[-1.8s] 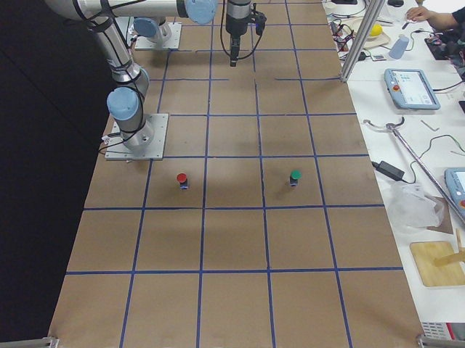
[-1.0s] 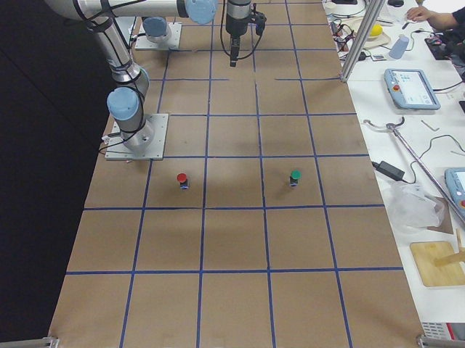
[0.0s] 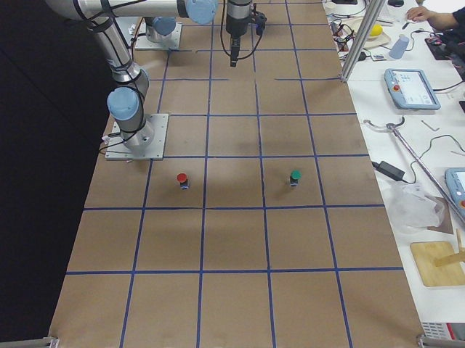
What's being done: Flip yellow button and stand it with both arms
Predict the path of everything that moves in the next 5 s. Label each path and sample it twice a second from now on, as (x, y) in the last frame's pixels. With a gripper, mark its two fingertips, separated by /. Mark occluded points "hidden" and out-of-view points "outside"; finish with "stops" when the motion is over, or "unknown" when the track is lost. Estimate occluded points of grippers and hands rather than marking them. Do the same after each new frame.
yellow push button: hidden hidden hidden hidden hidden hidden (249, 38) (245, 33) (237, 24) hidden hidden
robot's left gripper: (245, 4)/(247, 11) (241, 9)/(243, 16) (238, 8)/(240, 15) (237, 11)/(239, 15) (239, 13)/(240, 16) (244, 22)/(245, 22) (246, 33)/(248, 29) (245, 28)/(246, 20) (237, 25)/(236, 16) (233, 21)/(232, 11) (233, 22)/(232, 12)
robot's right gripper: (234, 52)/(233, 67) (234, 52)/(233, 67) (233, 52)/(232, 66) (233, 52)/(232, 66) (233, 52)/(233, 66) (232, 54)/(232, 68) (235, 52)/(233, 67) (245, 40)/(236, 60) (255, 18)/(242, 38) (254, 15)/(239, 34) (249, 13)/(233, 31)

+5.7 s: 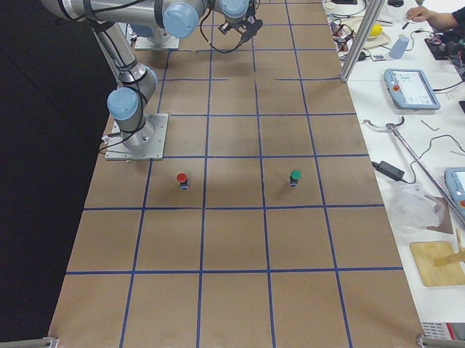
yellow push button: hidden hidden hidden hidden (233, 48) (233, 78) (236, 112) (240, 141) (242, 165) (242, 173) (241, 178)
robot's left gripper: (233, 22)/(232, 11) (233, 21)/(232, 11) (234, 24)/(232, 4) (246, 17)/outside (262, 14)/(262, 0) (257, 3)/(260, 3) outside outside outside stops
robot's right gripper: (243, 14)/(229, 28) (239, 17)/(232, 25) (239, 17)/(232, 25) (243, 21)/(236, 29) (245, 38)/(240, 47) (241, 74)/(239, 83) (242, 111)/(241, 120) (247, 141)/(244, 149) (248, 163)/(243, 170) (246, 174)/(242, 180) (243, 177)/(238, 182)

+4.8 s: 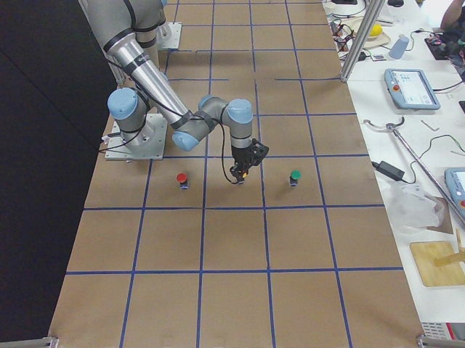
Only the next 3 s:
robot's right gripper: (244, 175)/(239, 181) (242, 177)/(237, 183) (246, 171)/(236, 182) (245, 148)/(235, 161) (239, 95)/(233, 110) (230, 59)/(229, 73) (230, 55)/(230, 69)

